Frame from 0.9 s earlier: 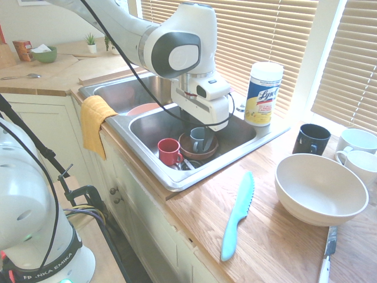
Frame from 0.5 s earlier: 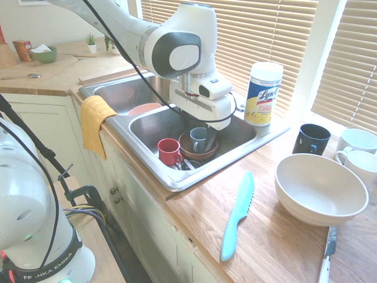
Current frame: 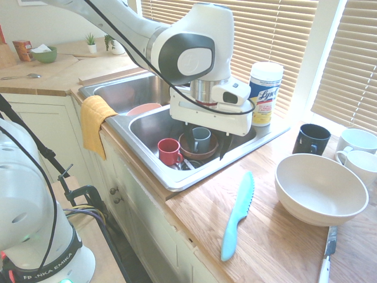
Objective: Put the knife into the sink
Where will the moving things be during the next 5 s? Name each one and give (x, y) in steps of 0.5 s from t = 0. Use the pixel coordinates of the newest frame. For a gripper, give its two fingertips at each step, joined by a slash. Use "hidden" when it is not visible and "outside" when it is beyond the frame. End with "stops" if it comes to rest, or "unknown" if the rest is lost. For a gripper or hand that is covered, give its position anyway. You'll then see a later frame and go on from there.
light blue plastic knife: (238, 215) (238, 215) (238, 215) (238, 215) (237, 215) (233, 215) (231, 213) (235, 205) (242, 171) (237, 132) (212, 107)
gripper: (223, 159)/(195, 152) (243, 191)/(210, 184) (250, 216)/(216, 206) (252, 225)/(219, 214) (249, 224)/(218, 213) (241, 221)/(222, 214) (236, 219)/(228, 216) (240, 210)/(234, 208) (244, 177)/(238, 175) (245, 126)/(239, 124) (213, 108)/(210, 106)

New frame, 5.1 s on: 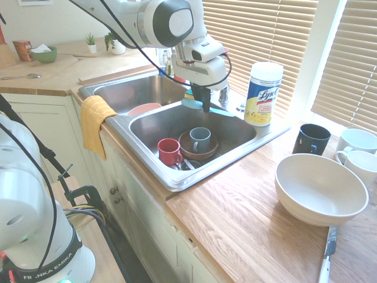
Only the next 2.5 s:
light blue plastic knife: (207, 108) (193, 136) (190, 154) (188, 164) (188, 170) (191, 169)
gripper: (207, 110)/(204, 109) (191, 136)/(189, 134) (189, 156)/(187, 154) (182, 172)/(181, 169) (183, 173)/(179, 169) (191, 155)/(184, 148)

